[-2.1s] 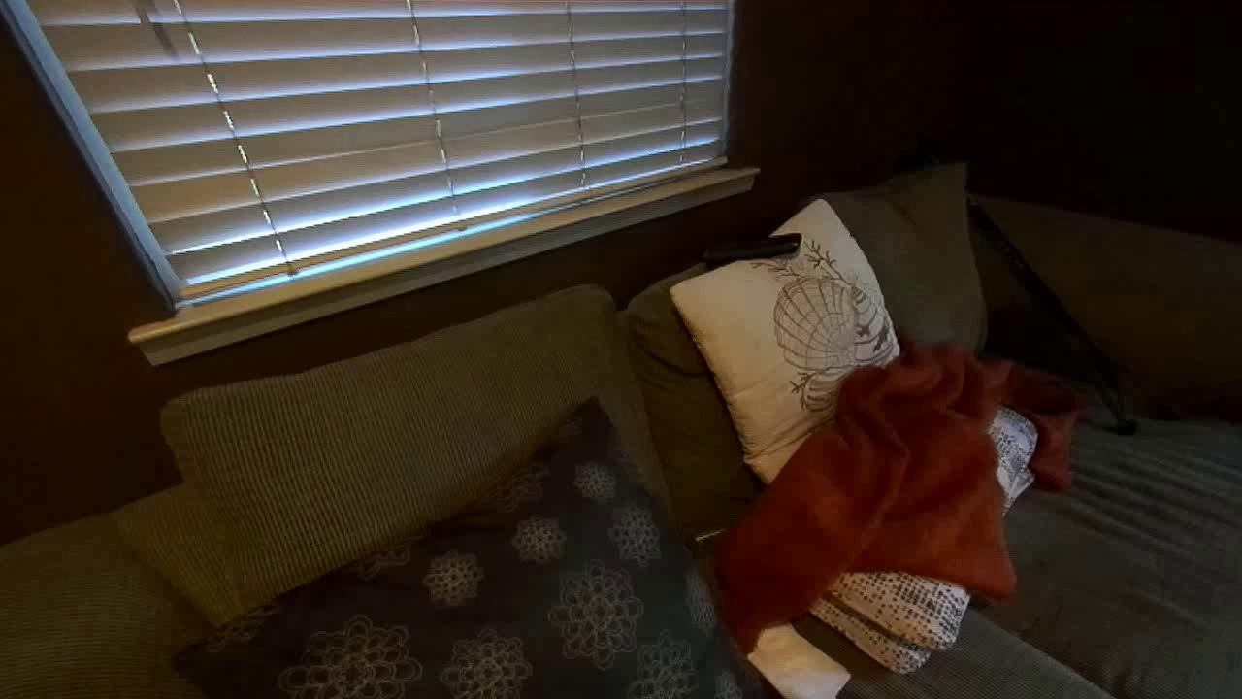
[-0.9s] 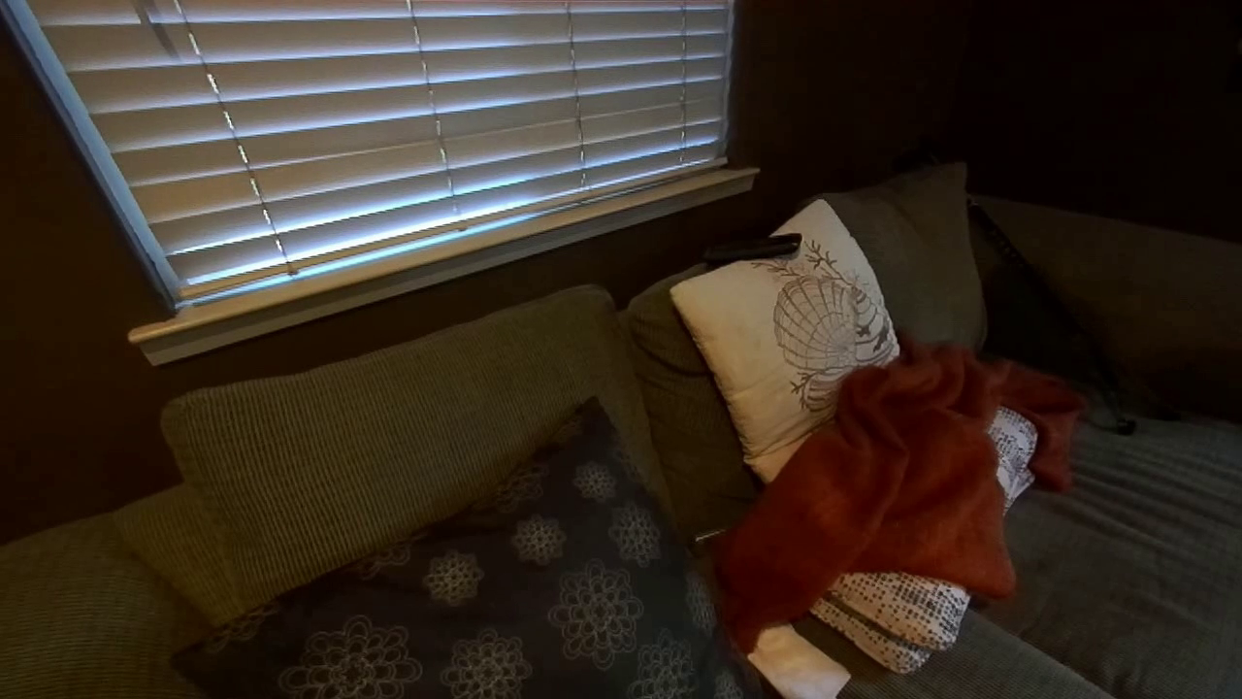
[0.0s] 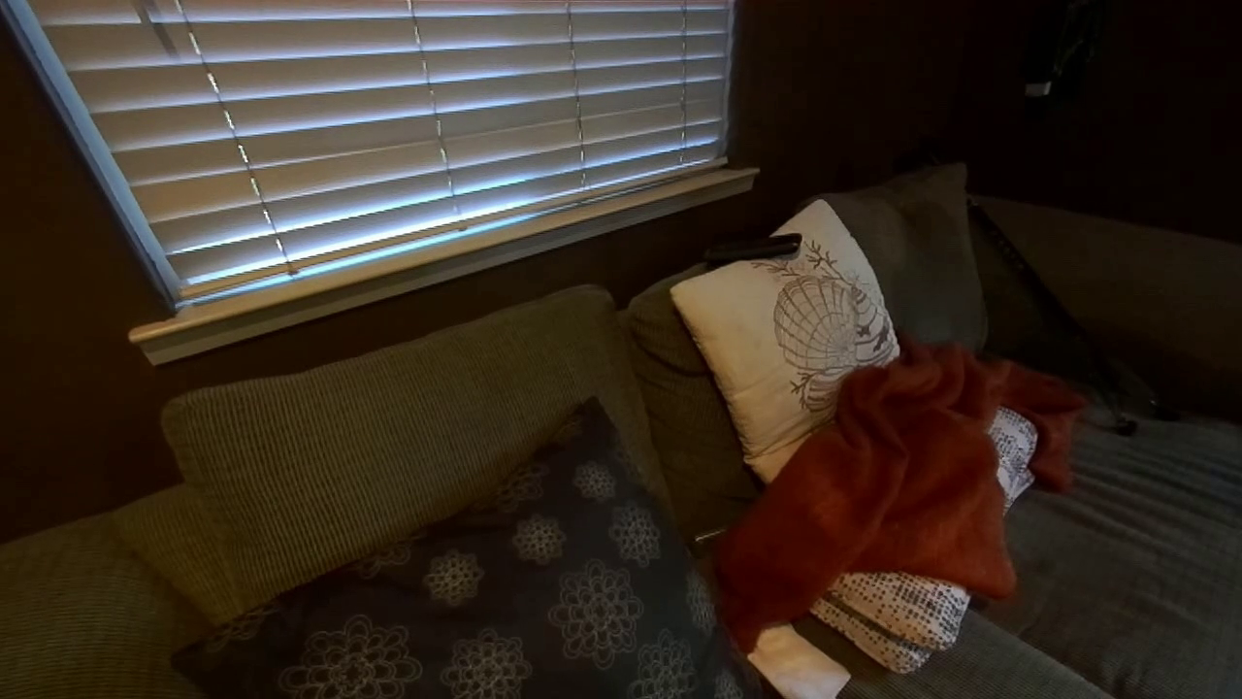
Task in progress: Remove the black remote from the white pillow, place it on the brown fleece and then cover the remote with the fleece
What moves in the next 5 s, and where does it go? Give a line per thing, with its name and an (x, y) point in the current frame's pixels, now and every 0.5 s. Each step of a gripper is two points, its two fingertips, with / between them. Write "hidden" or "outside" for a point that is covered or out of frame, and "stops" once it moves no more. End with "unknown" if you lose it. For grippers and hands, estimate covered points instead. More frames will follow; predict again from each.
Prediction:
gripper: (1063, 98)/(1034, 119) (1032, 100)/(1005, 122) (1028, 99)/(1001, 122) (977, 95)/(956, 121) (911, 109)/(899, 135) (853, 140)/(843, 163) (826, 170)/(815, 192) (826, 174)/(815, 195) (828, 186)/(817, 208) (807, 200)/(797, 223) (776, 215)/(769, 238)

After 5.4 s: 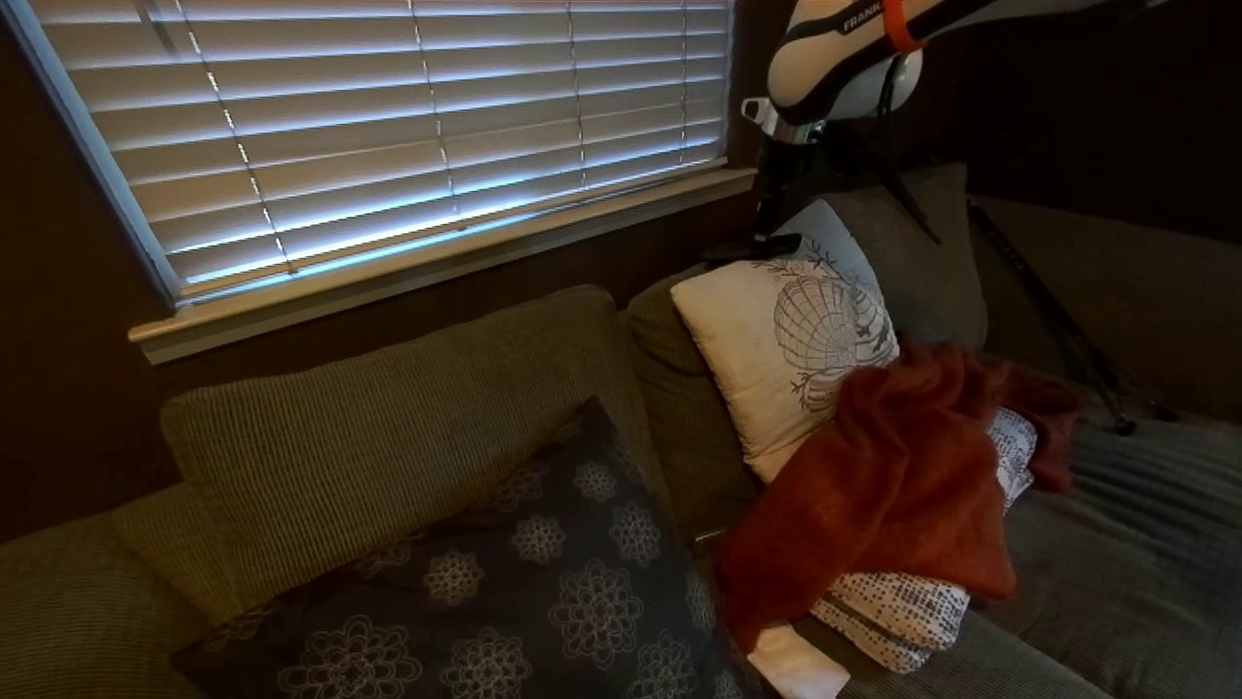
black remote: (751, 249) (751, 249) (746, 250) (735, 246) (729, 235) (734, 230) (745, 227) (793, 238) (847, 258) (881, 294) (914, 327)
gripper: (764, 228)/(757, 252) (750, 241)/(745, 261) (743, 245)/(741, 261) (731, 242)/(728, 256) (727, 229)/(724, 241) (730, 224)/(725, 237) (742, 221)/(727, 233) (793, 230)/(769, 240) (852, 251)/(822, 259) (893, 296)/(856, 301) (923, 323)/(881, 326)

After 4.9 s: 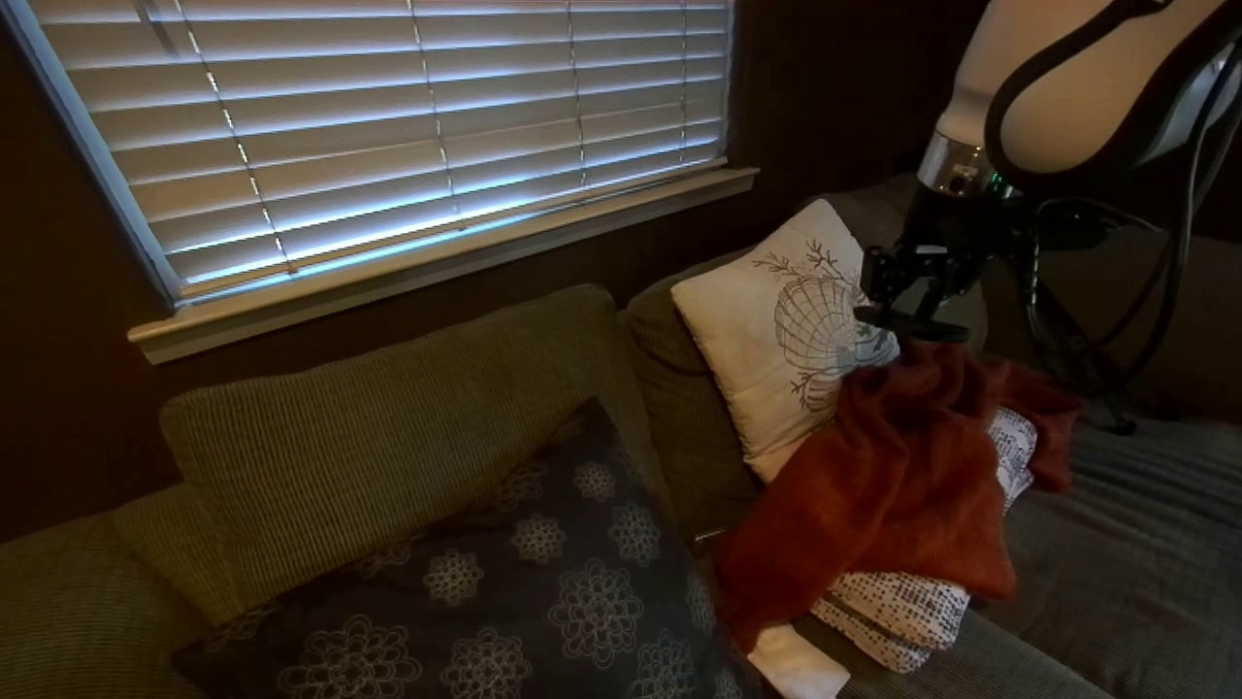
black remote: (910, 324) (935, 345) (961, 365) (956, 379) (941, 381) (934, 393) (944, 405) (958, 406) (966, 401) (956, 395) (945, 400)
gripper: (917, 319)/(876, 322) (953, 346)/(911, 350) (961, 357)/(923, 365) (958, 372)/(922, 379) (941, 373)/(908, 379) (931, 390)/(898, 394) (947, 404)/(910, 404) (966, 406)/(927, 403) (975, 401)/(935, 397) (964, 390)/(926, 385) (951, 406)/(913, 401)

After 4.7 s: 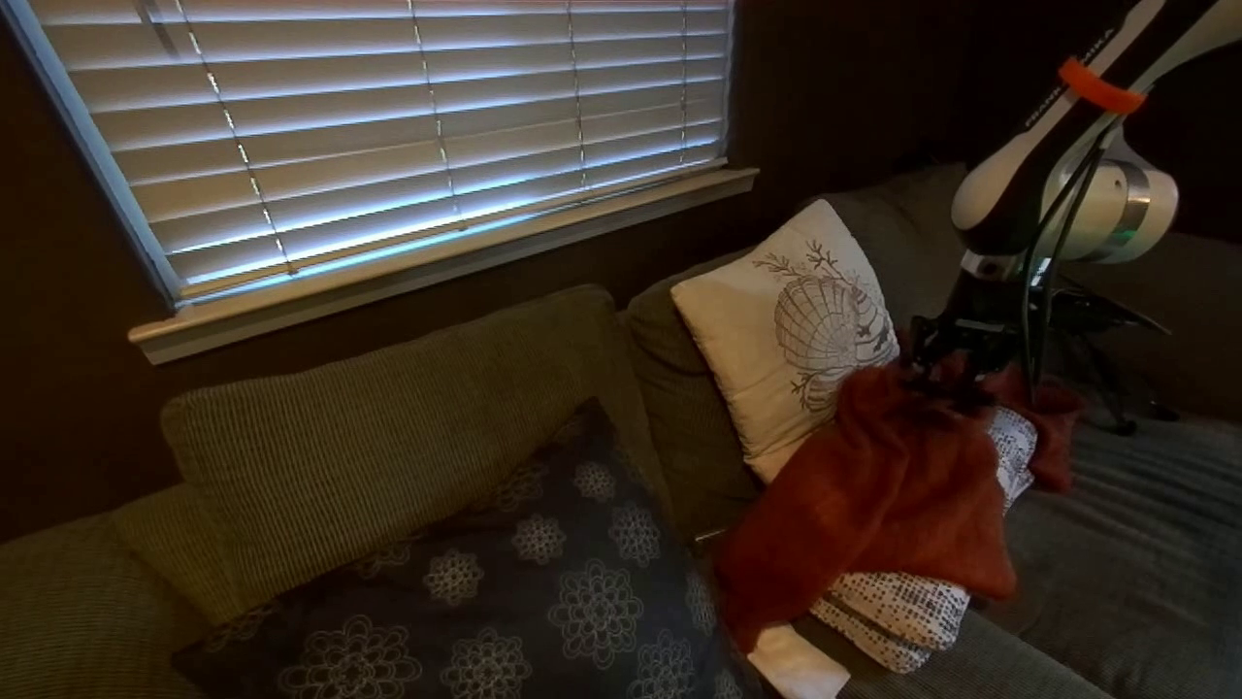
black remote: (951, 392) (944, 402) (943, 408) (932, 410) (927, 439) stops
gripper: (958, 392)/(919, 387) (951, 410)/(913, 406) (960, 415)/(921, 411) (948, 406)/(910, 402) (948, 407)/(907, 405) (954, 394)/(893, 391) (919, 375)/(861, 371) (901, 376)/(845, 372) (901, 389)/(845, 386) (888, 401)/(854, 400) (875, 405)/(871, 405)

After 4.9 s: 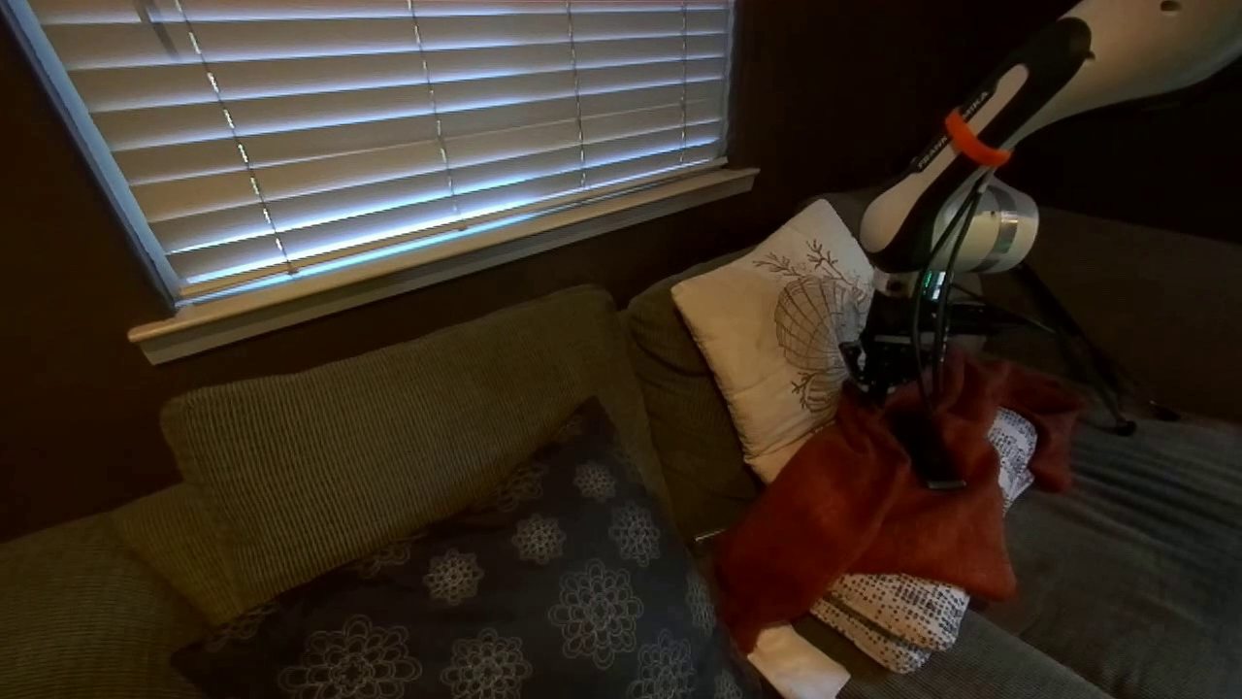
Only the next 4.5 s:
gripper: (878, 406)/(865, 405) (881, 404)/(879, 404) (909, 410)/(907, 410) (982, 425)/(979, 426) (1030, 430)/(1027, 431) (1036, 416)/(1008, 420) (1009, 362)/(957, 374) (988, 309)/(944, 326) (1000, 286)/(958, 294) (1048, 278)/(1002, 280)

